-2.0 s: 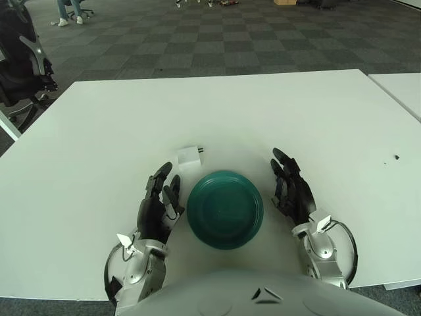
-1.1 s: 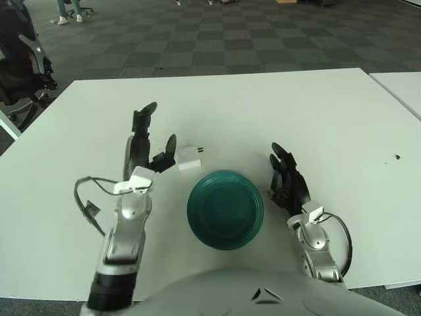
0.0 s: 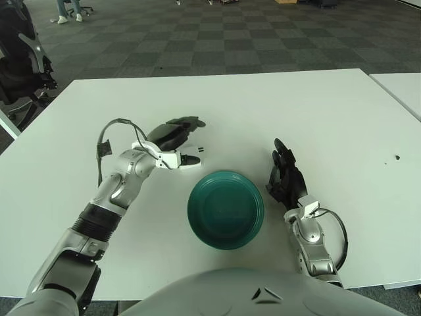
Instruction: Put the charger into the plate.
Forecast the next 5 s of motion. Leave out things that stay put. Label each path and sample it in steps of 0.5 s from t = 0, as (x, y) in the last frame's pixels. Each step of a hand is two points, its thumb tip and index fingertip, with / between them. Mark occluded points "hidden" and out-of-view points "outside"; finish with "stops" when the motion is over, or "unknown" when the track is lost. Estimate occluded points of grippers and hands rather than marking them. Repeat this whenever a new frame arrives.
white charger: (189, 158) (189, 158) (188, 157) (182, 150) (180, 146) (178, 146) (176, 145) (174, 145) (172, 146) (174, 130) (188, 131)
left robot hand: (199, 160)/(205, 124) (200, 172)/(209, 140) (200, 173)/(208, 144) (197, 168)/(202, 139) (194, 163)/(198, 136) (190, 158)/(195, 137) (187, 154)/(192, 138) (183, 152)/(190, 140) (180, 154)/(191, 141) (183, 137)/(196, 124) (198, 140)/(215, 128)

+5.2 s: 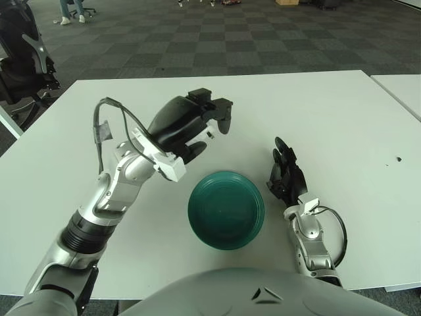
white charger: (195, 134) (213, 161) (224, 182) (220, 195) (218, 201) (217, 205) (216, 213) stops
left robot hand: (205, 144)/(224, 133) (221, 173)/(242, 163) (230, 198)/(254, 189) (222, 211)/(246, 204) (222, 219)/(247, 204) (225, 228)/(252, 201) (235, 234)/(263, 203) (239, 222)/(267, 187) (245, 197)/(262, 162) (209, 145)/(213, 114) (178, 150)/(174, 125)
right robot hand: (276, 164)/(276, 138) (272, 171)/(270, 145) (266, 184)/(261, 157) (263, 184)/(254, 159) (261, 183)/(252, 158) (259, 182)/(251, 157) (264, 187)/(253, 165) (270, 186)/(264, 150) (255, 171)/(249, 144) (268, 165)/(265, 140) (268, 162)/(267, 139)

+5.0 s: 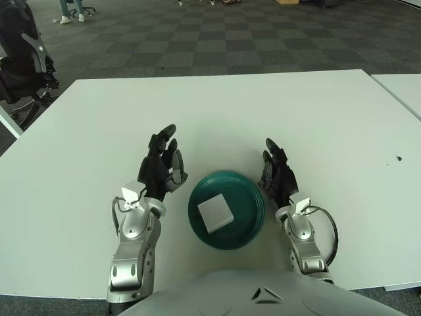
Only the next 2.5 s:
left robot hand: (178, 150)/(174, 125) (172, 167)/(166, 142) (166, 183)/(158, 160) (173, 188)/(164, 162) (184, 189)/(174, 160) (191, 190)/(180, 159)
right robot hand: (268, 162)/(267, 139) (270, 163)/(269, 140) (271, 164)/(270, 141) (274, 166)/(272, 143) (277, 168)/(275, 145) (278, 169)/(276, 146)

